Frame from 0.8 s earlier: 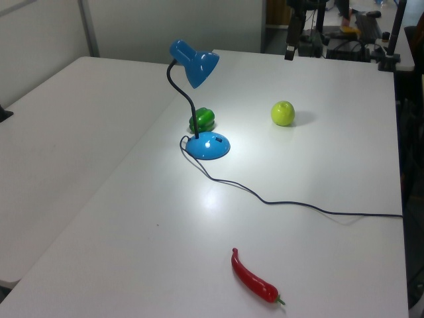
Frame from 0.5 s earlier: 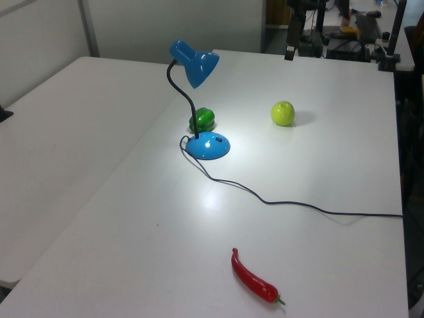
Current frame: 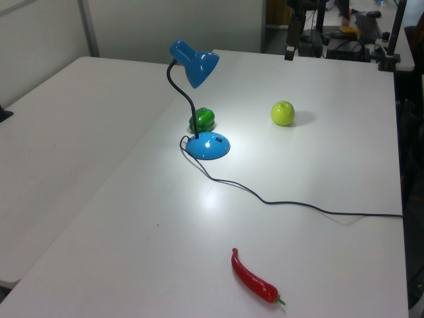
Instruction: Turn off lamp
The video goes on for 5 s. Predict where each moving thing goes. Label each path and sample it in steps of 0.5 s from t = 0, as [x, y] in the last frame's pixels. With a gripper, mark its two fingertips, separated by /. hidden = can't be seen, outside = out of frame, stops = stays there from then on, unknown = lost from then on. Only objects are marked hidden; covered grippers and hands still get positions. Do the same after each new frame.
gripper: [292, 50]/[288, 60] [292, 51]/[288, 61] [290, 59]/[288, 63] [289, 61]/[289, 62] [289, 64]/[289, 65] [291, 75]/[291, 75] [282, 94]/[282, 95] [273, 110]/[273, 110] [261, 119]/[261, 119] [247, 125]/[247, 125] [237, 130]/[237, 130]

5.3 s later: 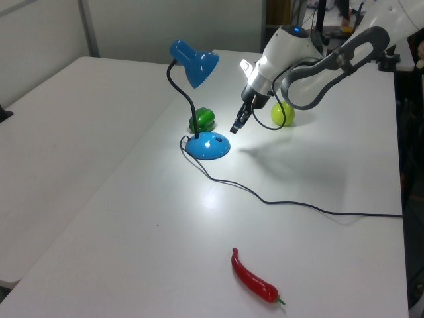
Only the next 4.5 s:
gripper: [233, 132]/[233, 132] [224, 135]/[224, 135] [221, 136]/[221, 136] [221, 139]/[221, 139] [221, 139]/[221, 139] [221, 140]/[221, 140] [234, 140]/[234, 140] [263, 120]/[262, 123] [291, 80]/[284, 92] [303, 55]/[291, 66]

